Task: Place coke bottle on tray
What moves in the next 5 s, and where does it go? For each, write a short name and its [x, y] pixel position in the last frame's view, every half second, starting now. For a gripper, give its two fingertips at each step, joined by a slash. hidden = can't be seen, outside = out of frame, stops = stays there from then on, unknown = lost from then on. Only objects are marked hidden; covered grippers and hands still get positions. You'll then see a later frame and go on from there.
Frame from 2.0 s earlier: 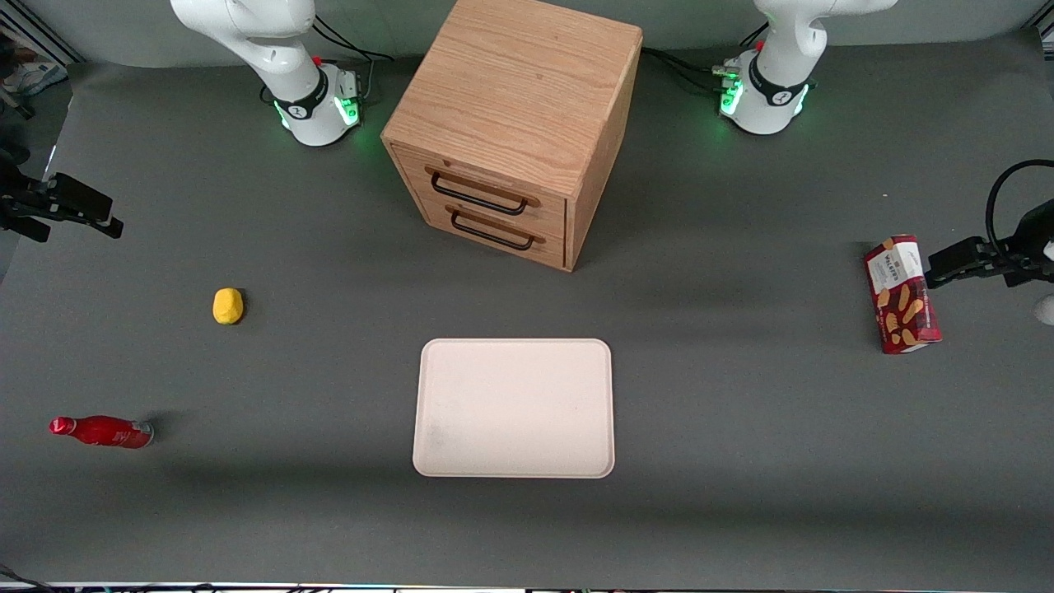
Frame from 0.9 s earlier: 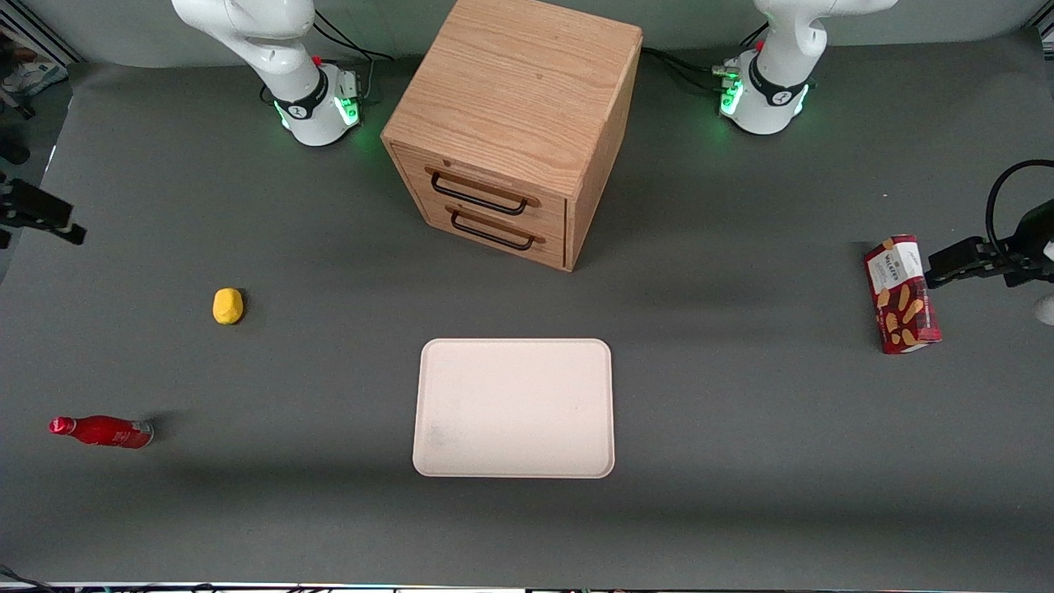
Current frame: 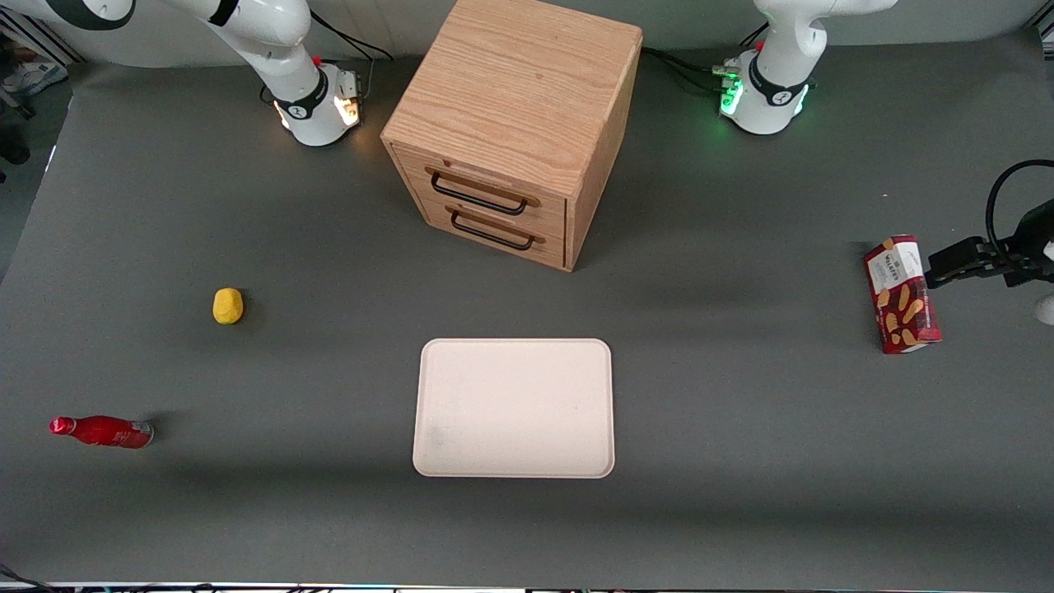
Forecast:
red coke bottle: [105, 432] [105, 432] [105, 432] [105, 432] [105, 432] [105, 432] [105, 432] [105, 432] [105, 432] [98, 425] [81, 409]
gripper: outside outside outside outside outside/[29, 396] [18, 428]/[72, 417] [36, 433]/[88, 423] [39, 437]/[91, 426] [55, 436]/[85, 429] [62, 435]/[79, 431] [46, 419]/[64, 414]

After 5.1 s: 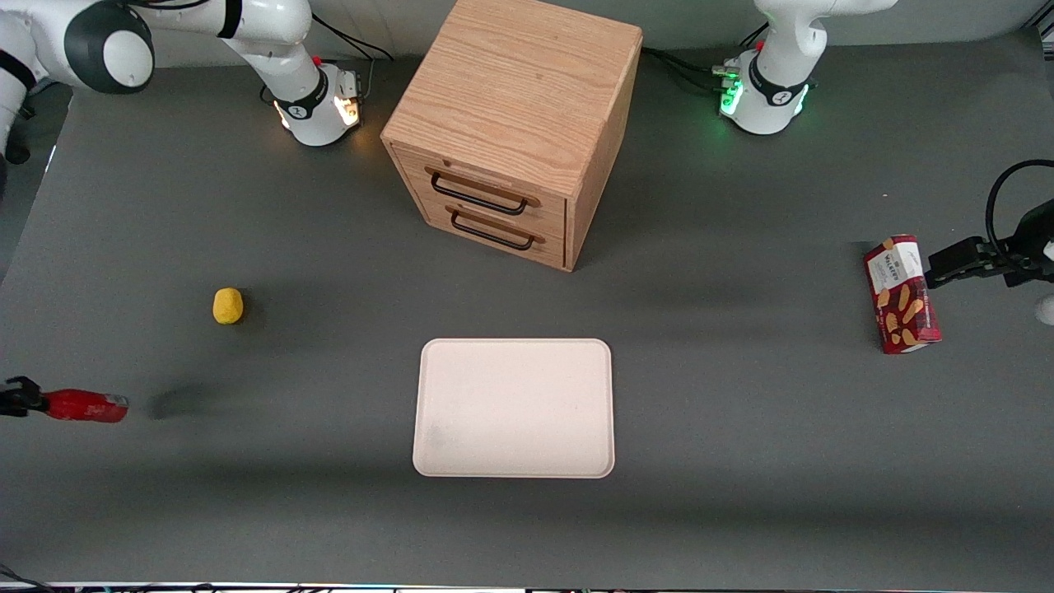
red coke bottle: [77, 405] [46, 354] [15, 302] [107, 290] [271, 301] [368, 328] [412, 366] [431, 401] [435, 411] stops
gripper: [28, 410]/[47, 405] outside outside [36, 272]/[63, 267] [244, 290]/[267, 290] [349, 294]/[371, 296] [382, 350]/[401, 352] [410, 398]/[428, 401] [410, 409]/[427, 412] [403, 408]/[435, 413] [383, 398]/[435, 406]

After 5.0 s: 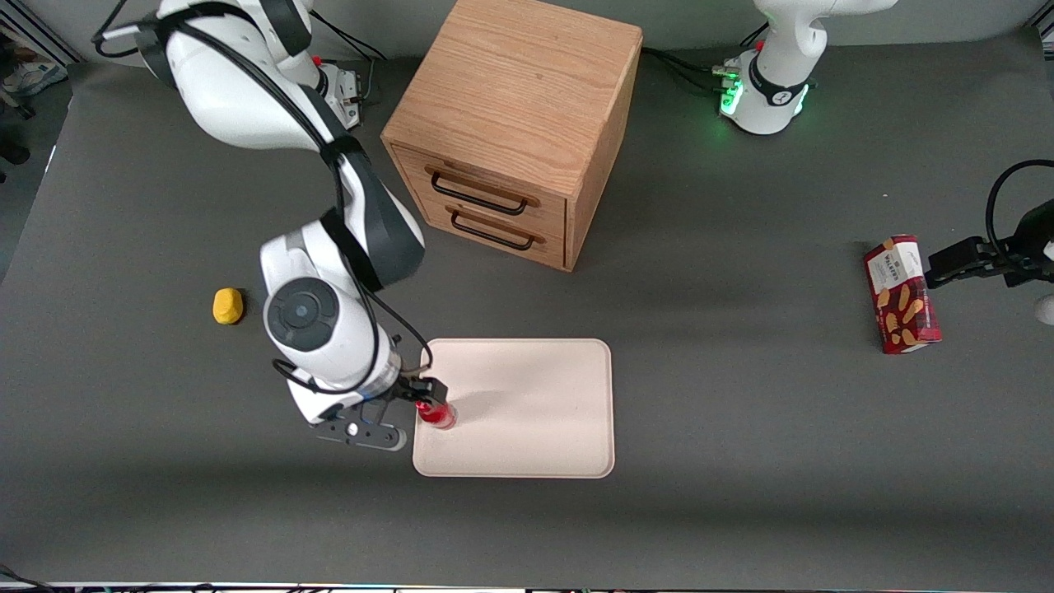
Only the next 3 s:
gripper: [380, 394]/[432, 402] [308, 305]/[369, 316] [225, 222]/[290, 230] [132, 210]/[200, 211] [91, 238]/[157, 237] [60, 252]/[125, 248] [69, 255]/[133, 251]

